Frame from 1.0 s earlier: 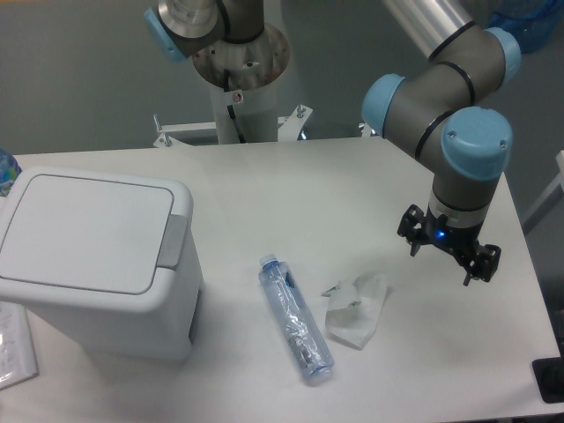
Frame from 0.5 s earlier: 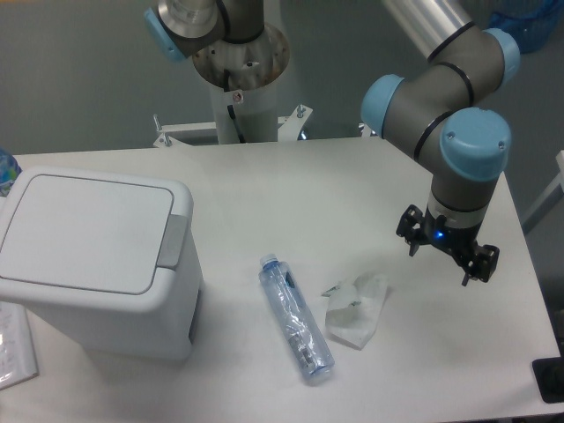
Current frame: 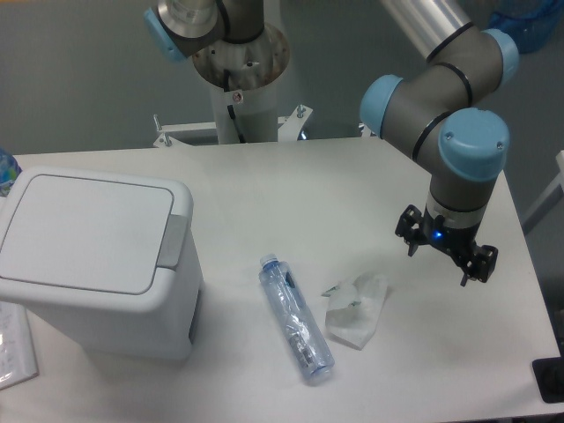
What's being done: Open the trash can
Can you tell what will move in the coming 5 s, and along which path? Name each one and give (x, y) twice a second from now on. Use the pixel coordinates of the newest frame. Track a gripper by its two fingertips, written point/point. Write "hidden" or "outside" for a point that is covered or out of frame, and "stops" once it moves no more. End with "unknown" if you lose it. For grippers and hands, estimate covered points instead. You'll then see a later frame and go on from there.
white trash can lid: (86, 233) (86, 233) (86, 233) (86, 233) (86, 233) (86, 233) (76, 228) (48, 212) (19, 197) stops
gripper: (464, 280)/(415, 253) (455, 282)/(402, 259) (416, 288)/(355, 274) (345, 288)/(280, 267) (282, 271)/(218, 242) (241, 270)/(180, 239) (233, 279)/(174, 247) (234, 279)/(176, 247) (245, 276)/(181, 244) (358, 296)/(292, 278) (442, 306)/(379, 290)

